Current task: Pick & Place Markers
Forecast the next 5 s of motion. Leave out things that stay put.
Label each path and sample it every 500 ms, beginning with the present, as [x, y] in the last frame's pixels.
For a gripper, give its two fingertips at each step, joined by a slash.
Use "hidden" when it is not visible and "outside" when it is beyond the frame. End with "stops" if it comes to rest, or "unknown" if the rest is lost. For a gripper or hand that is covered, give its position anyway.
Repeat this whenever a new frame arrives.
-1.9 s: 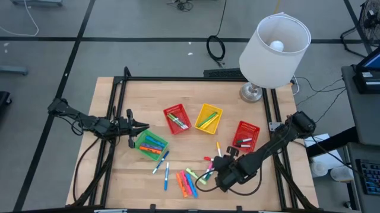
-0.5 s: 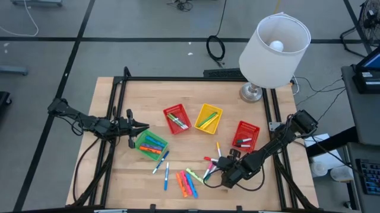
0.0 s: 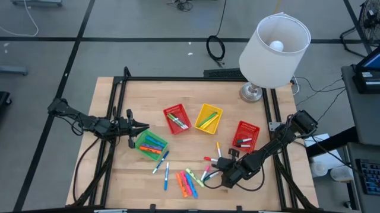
white marker with black cap: [220, 166] [219, 164] [228, 152] [242, 139] [243, 138] [245, 136] [245, 134] stops
robot's right gripper: [222, 169]/[222, 168] [223, 167]/[223, 166] [228, 156]/[228, 155] [250, 140]/[250, 140] [249, 140]/[249, 139] [249, 139]/[249, 136] [243, 140]/[243, 139] [244, 138]/[244, 138] [247, 132]/[247, 132] [242, 131]/[242, 131] [241, 134]/[241, 134]

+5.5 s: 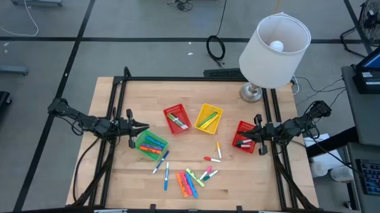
robot's right gripper: [241, 134]/[241, 134] [241, 134]/[241, 134] [241, 134]/[241, 134] [241, 134]/[241, 134] [241, 134]/[241, 134] [241, 134]/[241, 134] [241, 134]/[241, 134] [241, 134]/[241, 134] [244, 131]/[244, 131] [242, 125]/[242, 125] [240, 127]/[240, 127]

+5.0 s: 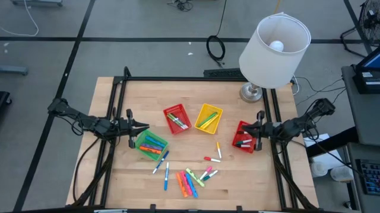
orange highlighter: [182, 185] [182, 185] [182, 185] [182, 185] hidden hidden hidden [182, 185] [181, 183] [180, 181] [169, 168]
robot's left gripper: [149, 125]/[149, 127] [148, 124]/[148, 126] [154, 132]/[154, 133] [177, 163]/[177, 164] [187, 184]/[184, 189] [185, 184]/[180, 191] [184, 183]/[179, 188] [183, 179]/[179, 184] [181, 181]/[177, 185] [179, 182]/[177, 184] [173, 173]/[171, 175]

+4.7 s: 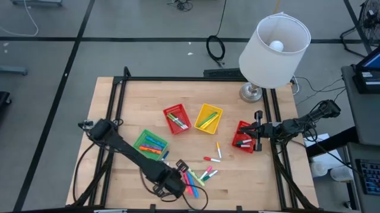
orange highlighter: [180, 180] [161, 161] [145, 144] [142, 141] [148, 143] [150, 142] [151, 146] stops
robot's left gripper: [177, 179]/[176, 181] [162, 161]/[161, 164] [144, 142]/[143, 145] [143, 141]/[143, 143] [148, 142]/[147, 144] [148, 140]/[147, 142] [150, 143]/[149, 145] [150, 142]/[149, 146] [156, 142]/[155, 146] [154, 130]/[154, 130] [152, 130]/[152, 130]

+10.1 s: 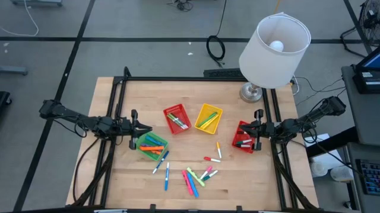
robot's right gripper: [239, 127]/[239, 127] [240, 126]/[240, 126] [239, 127]/[239, 127] [233, 129]/[233, 129] [205, 139]/[205, 139] [177, 163]/[177, 163] [166, 183]/[166, 183] [166, 182]/[166, 181] [166, 180]/[162, 176] [168, 178]/[164, 175] [167, 177]/[164, 174]

